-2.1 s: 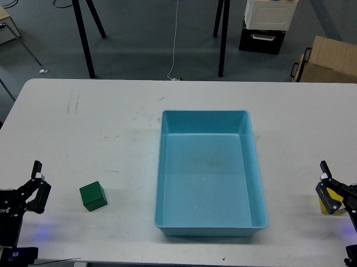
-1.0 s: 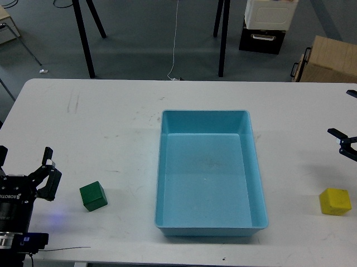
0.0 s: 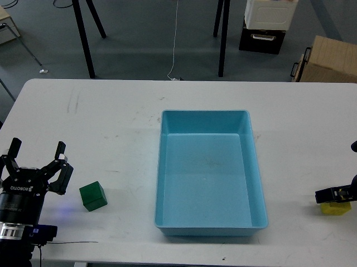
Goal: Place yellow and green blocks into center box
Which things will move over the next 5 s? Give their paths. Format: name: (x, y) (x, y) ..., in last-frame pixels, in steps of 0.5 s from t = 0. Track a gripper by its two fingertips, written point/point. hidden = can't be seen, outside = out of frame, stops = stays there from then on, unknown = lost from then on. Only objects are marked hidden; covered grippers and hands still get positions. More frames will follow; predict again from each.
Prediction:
yellow block: (335, 201) (330, 197) (310, 178) (243, 128) (208, 176) stops
robot's left gripper: (22, 139)/(63, 143) (26, 139)/(66, 144) (28, 141)/(68, 145) (28, 141)/(68, 146) (28, 143)/(68, 148) (28, 141)/(69, 146) (28, 135)/(69, 140) (26, 125)/(68, 131) (25, 124)/(67, 130) (23, 108)/(67, 116) outside/(27, 81)
robot's right gripper: (321, 195)/(354, 193) (322, 200)/(322, 200) (310, 177)/(310, 177) (224, 126)/(224, 126) (191, 174)/(220, 168) (192, 88)/(218, 105) outside outside outside outside outside

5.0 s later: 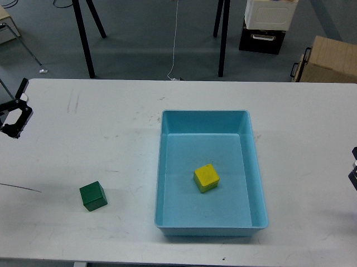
green block: (93, 196) (93, 196) (93, 196) (93, 196) (93, 196) (93, 196) (93, 196) (95, 192) (128, 165) (192, 129) (194, 152)
robot's left gripper: outside/(27, 81) (16, 30)/(41, 77) (116, 82)/(94, 108) (83, 150)/(45, 151) (84, 185)/(48, 187) (104, 188)/(70, 190) (106, 195)/(73, 196) (92, 191)/(92, 191) (137, 133)/(137, 133) (189, 123)/(188, 122) (195, 146)/(189, 145)
robot's right gripper: outside outside/(355, 140) outside/(354, 133) outside/(346, 141) outside/(347, 150) outside/(348, 151) outside/(349, 151) outside/(350, 152) outside/(351, 153) outside/(351, 155) outside/(348, 158)

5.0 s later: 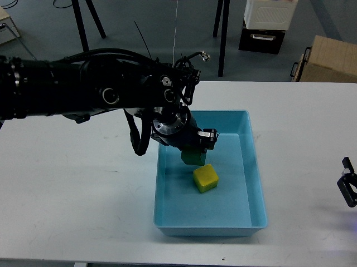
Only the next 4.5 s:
yellow block: (206, 178) (206, 178) (206, 178) (206, 178) (203, 180) (198, 181) stops
green block: (194, 152) (198, 161) (204, 158) (212, 150) (226, 154) (232, 166) stops
robot's left gripper: (195, 146)/(189, 146) (206, 157)/(184, 156) (216, 145)/(186, 145) (214, 149)/(206, 150) (233, 138)/(199, 138) (236, 138)/(201, 139) (295, 34)/(267, 70) outside outside/(52, 51) (46, 123)/(89, 139)
robot's right gripper: outside/(348, 158) outside/(347, 159) outside/(347, 159) outside/(347, 161) outside/(349, 163) outside/(350, 163) outside/(347, 156) outside/(349, 130) outside/(344, 121) outside/(333, 157)

